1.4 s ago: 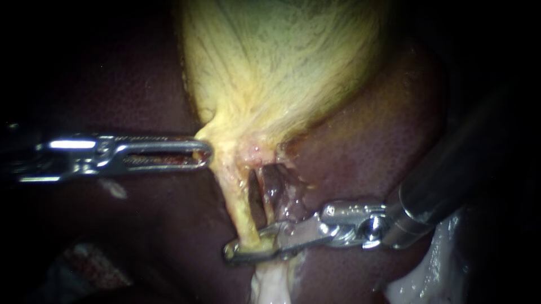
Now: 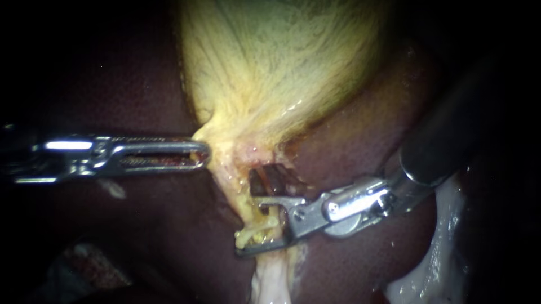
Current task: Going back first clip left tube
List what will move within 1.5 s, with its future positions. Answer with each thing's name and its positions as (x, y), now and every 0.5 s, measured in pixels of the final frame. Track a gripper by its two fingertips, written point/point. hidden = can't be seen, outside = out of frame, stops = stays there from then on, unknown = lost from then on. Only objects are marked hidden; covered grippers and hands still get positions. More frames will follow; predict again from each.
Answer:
right gripper: (255, 201)/(237, 252) (291, 197)/(290, 251) (315, 180)/(316, 235) (328, 167)/(328, 223)

